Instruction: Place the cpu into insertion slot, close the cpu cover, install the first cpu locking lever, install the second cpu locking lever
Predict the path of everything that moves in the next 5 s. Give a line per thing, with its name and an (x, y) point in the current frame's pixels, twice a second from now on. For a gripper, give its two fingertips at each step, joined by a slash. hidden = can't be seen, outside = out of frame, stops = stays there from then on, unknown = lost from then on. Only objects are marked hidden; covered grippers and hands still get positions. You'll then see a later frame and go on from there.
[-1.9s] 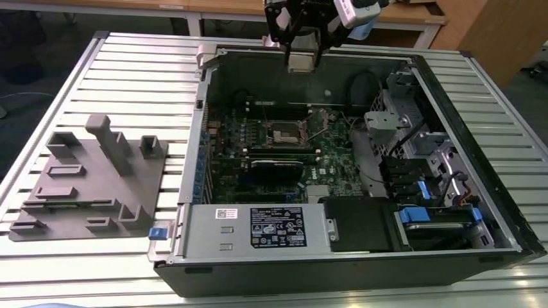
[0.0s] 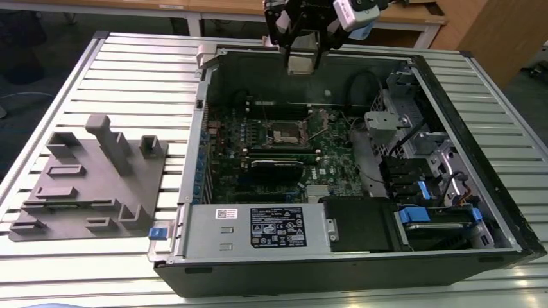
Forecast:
silver square CPU: (300, 66) (300, 67) (300, 68) (300, 69) (300, 69) (299, 70) (299, 71) (299, 72) (299, 75) stops
gripper: (313, 65)/(288, 63) (313, 67)/(288, 65) (313, 68)/(288, 67) (313, 68)/(288, 67) (313, 69)/(288, 67) (313, 69)/(288, 67) (313, 70)/(287, 68) (312, 72)/(287, 71) (312, 75)/(287, 74) stops

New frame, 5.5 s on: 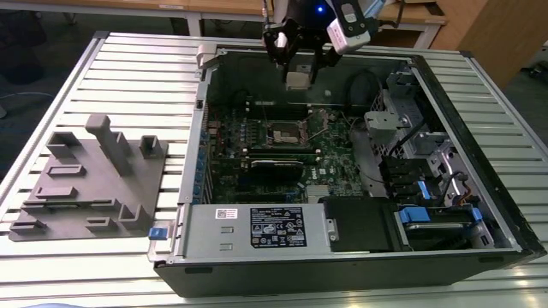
silver square CPU: (298, 80) (297, 83) (297, 84) (297, 86) (296, 88) (296, 90) (295, 92) (295, 93) (295, 95) (294, 99) (293, 101)
gripper: (310, 81)/(286, 79) (309, 83)/(286, 82) (309, 84)/(285, 83) (309, 86)/(285, 85) (309, 87)/(285, 86) (308, 89)/(285, 88) (308, 90)/(284, 89) (307, 92)/(284, 91) (306, 95)/(283, 94) (306, 98)/(283, 97) (305, 100)/(282, 99)

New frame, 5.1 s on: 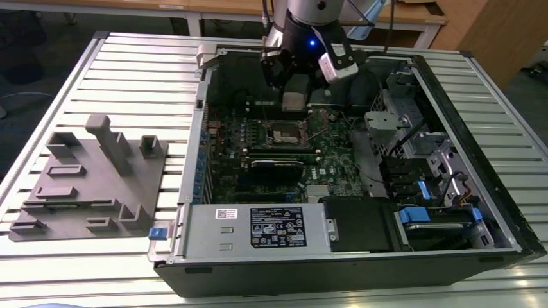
gripper: (305, 101)/(282, 100) (304, 102)/(281, 101) (304, 102)/(281, 101) (304, 103)/(281, 102) (303, 105)/(281, 104) (303, 107)/(280, 106) stops

